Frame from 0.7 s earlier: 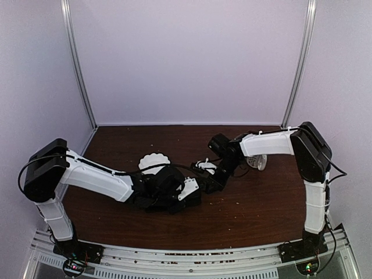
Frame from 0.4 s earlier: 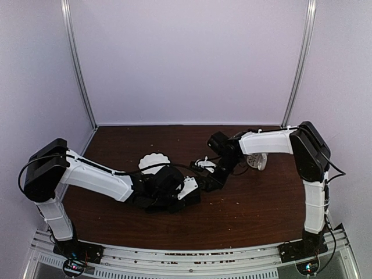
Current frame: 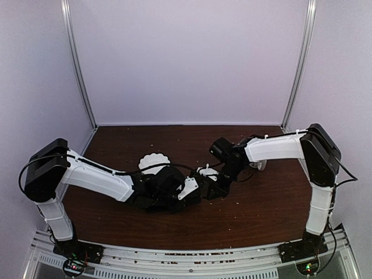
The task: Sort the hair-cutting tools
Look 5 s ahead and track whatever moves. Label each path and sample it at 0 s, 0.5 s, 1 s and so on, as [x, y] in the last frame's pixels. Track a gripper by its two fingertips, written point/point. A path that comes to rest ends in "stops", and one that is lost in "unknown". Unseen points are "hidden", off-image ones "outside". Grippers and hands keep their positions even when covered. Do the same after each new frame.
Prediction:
black zippered case: [174, 196] [178, 195] [184, 191] [184, 191] [188, 194] [191, 192] [190, 194] [185, 199] [184, 200] [184, 200] [185, 197]
left gripper: [171, 213]/[165, 206] [158, 208]/[154, 202] [158, 206]/[161, 200] [159, 206]/[164, 199] [165, 215]/[164, 209] [165, 216]/[163, 210] [170, 212]/[174, 206] [169, 225]/[167, 218] [170, 228]/[174, 222] [174, 232]/[185, 229] [177, 229]/[189, 226]
right gripper: [206, 199]/[205, 196] [211, 196]/[210, 194] [214, 184]/[213, 182] [206, 195]/[204, 192] [209, 197]/[207, 194] [213, 189]/[210, 187] [210, 189]/[208, 187] [200, 189]/[197, 187] [198, 189]/[195, 187] [198, 189]/[195, 187] [206, 198]/[204, 195]

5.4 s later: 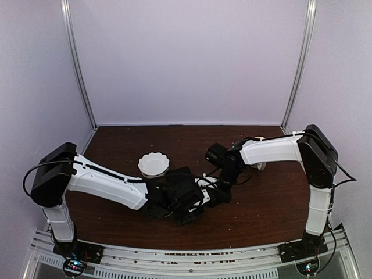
black zippered case: [187, 191] [188, 190] [192, 190] [193, 190] [193, 190] [193, 190] [194, 190] [195, 187] stops
left gripper: [182, 224]/[192, 219] [180, 223]/[190, 218] [174, 216]/[180, 209] [184, 206]/[194, 203] [191, 205]/[202, 204] [196, 205]/[206, 203] [196, 204]/[207, 202] [191, 208]/[203, 208] [192, 210]/[204, 210] [193, 210]/[204, 211] [177, 194]/[189, 190]
right gripper: [211, 206]/[209, 203] [213, 207]/[211, 204] [224, 190]/[222, 188] [224, 188]/[222, 186] [224, 188]/[222, 186] [225, 192]/[224, 189] [228, 198]/[225, 196] [229, 197]/[227, 194] [229, 199]/[227, 196] [228, 203]/[226, 201] [237, 190]/[234, 188]

